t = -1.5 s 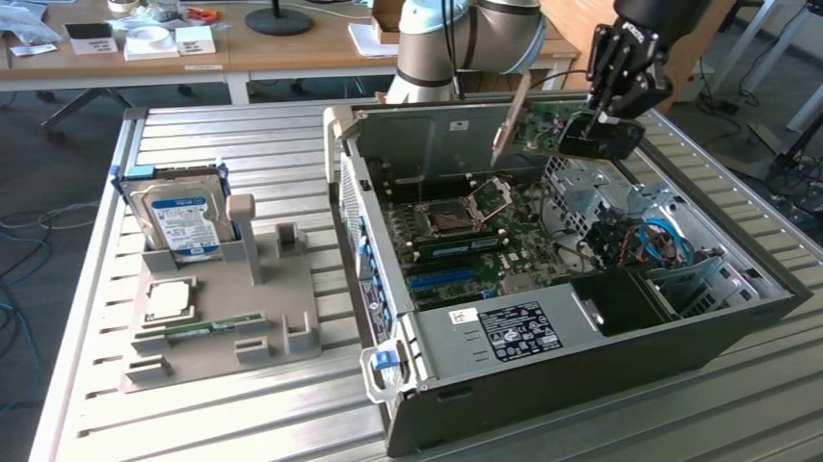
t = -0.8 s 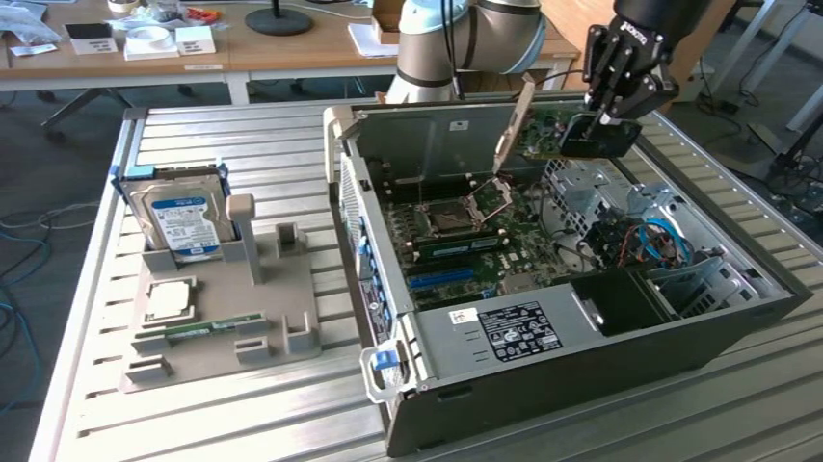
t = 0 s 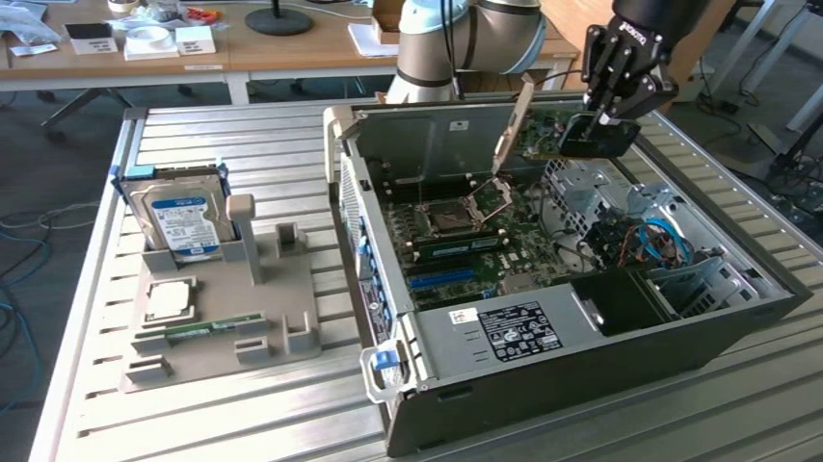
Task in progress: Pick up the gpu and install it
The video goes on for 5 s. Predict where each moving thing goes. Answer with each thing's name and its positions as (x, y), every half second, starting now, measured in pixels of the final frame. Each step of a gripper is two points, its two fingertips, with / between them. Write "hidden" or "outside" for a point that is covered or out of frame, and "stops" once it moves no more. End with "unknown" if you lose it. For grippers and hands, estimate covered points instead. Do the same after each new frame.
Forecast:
green graphics card with black heatsink: (566, 130) (561, 131) (557, 132) (553, 133) (549, 134) (547, 135) (546, 136) (545, 138) (543, 141) (541, 145) (539, 148)
gripper: (586, 128)/(592, 137) (578, 129)/(584, 138) (571, 130)/(577, 139) (570, 130)/(577, 139) (570, 130)/(577, 139) (568, 130)/(575, 140) (567, 131)/(573, 141) (565, 134)/(572, 144) (563, 138)/(570, 148) stops

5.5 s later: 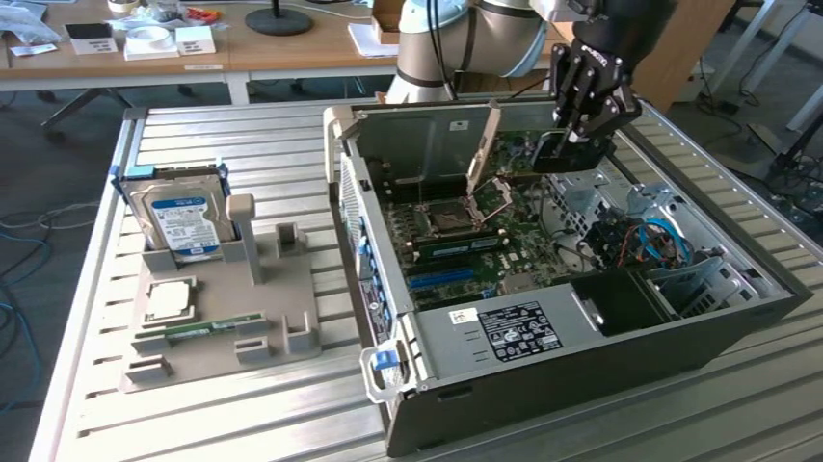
green graphics card with black heatsink: (538, 151) (537, 153) (536, 155) (535, 157) (533, 161) (529, 166) (528, 166) (525, 169) (522, 174) (519, 176) (516, 178)
gripper: (556, 145)/(563, 154) (556, 145)/(563, 155) (555, 148)/(562, 158) (555, 149)/(561, 158) (552, 154)/(558, 163) (549, 158)/(555, 168) (548, 159)/(554, 168) (545, 161)/(551, 171) (542, 166)/(548, 176) stops

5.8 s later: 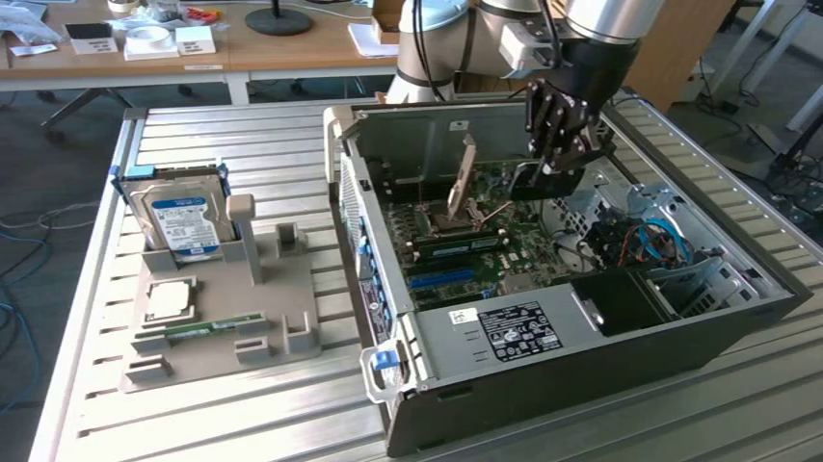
green graphics card with black heatsink: (512, 181) (510, 182) (508, 184) (506, 186) (504, 188) (503, 190) (502, 192) stops
gripper: (533, 174)/(539, 184) (531, 174)/(537, 184) (529, 175)/(534, 185) (527, 179)/(532, 189) (526, 180)/(531, 190) (524, 183)/(530, 193) stops

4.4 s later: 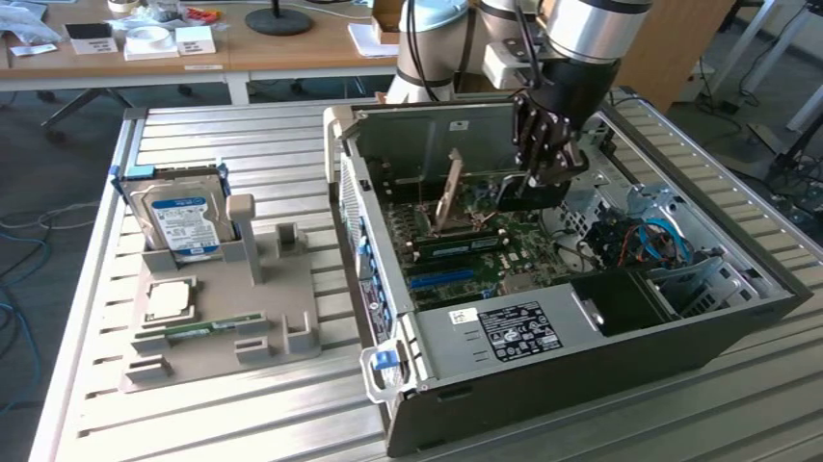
green graphics card with black heatsink: (499, 194) (497, 195) (496, 196) (495, 198) (493, 200) (492, 202) (490, 204) (488, 206) (486, 208) stops
gripper: (520, 186)/(526, 196) (519, 186)/(525, 196) (517, 187)/(522, 196) (516, 188)/(522, 197) (517, 190)/(523, 200) (515, 194)/(520, 204) (514, 195)/(520, 205) (509, 200)/(514, 210) stops

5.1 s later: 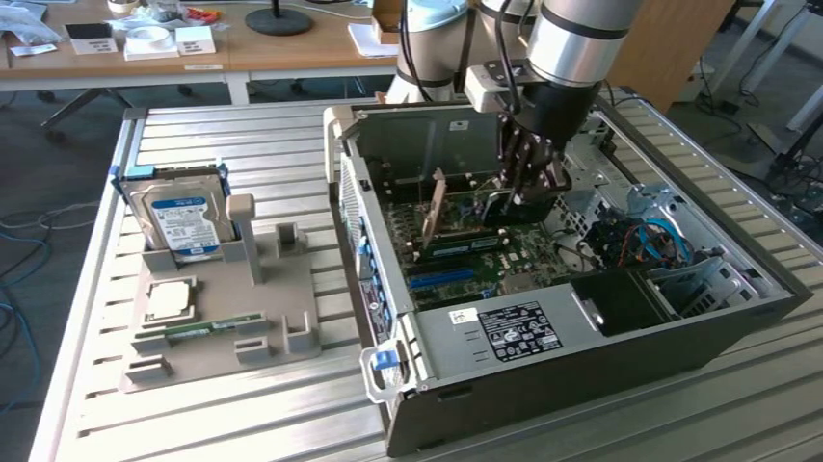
green graphics card with black heatsink: (484, 212) (482, 214) (481, 216) (480, 219) (480, 221) (479, 222) (478, 225) (477, 227) (476, 229) (474, 231) (471, 234)
gripper: (506, 202)/(511, 212) (505, 206)/(510, 216) (504, 207)/(509, 217) (504, 209)/(509, 219) (503, 211)/(509, 222) (504, 213)/(509, 223) (504, 214)/(510, 224) (502, 217)/(507, 227) (500, 220)/(505, 230) stops

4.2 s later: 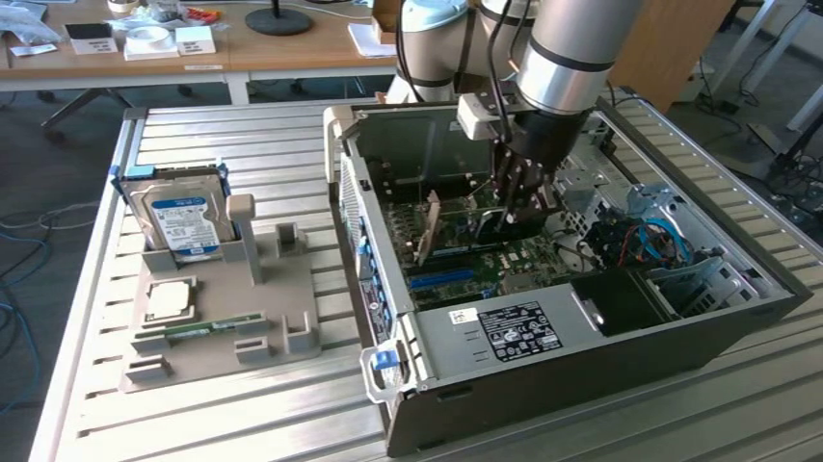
green graphics card with black heatsink: (476, 230) (473, 232) (469, 235) (467, 237) (465, 239) (463, 240) (461, 241) (460, 243) (459, 245) stops
gripper: (500, 220)/(505, 230) (497, 221)/(502, 231) (492, 223)/(497, 233) (489, 227)/(494, 237) (486, 230)/(491, 240) (484, 230)/(489, 240) (485, 232)/(489, 243) (483, 235)/(487, 245) (481, 235)/(486, 246) (477, 237)/(482, 247) (475, 239)/(480, 249)

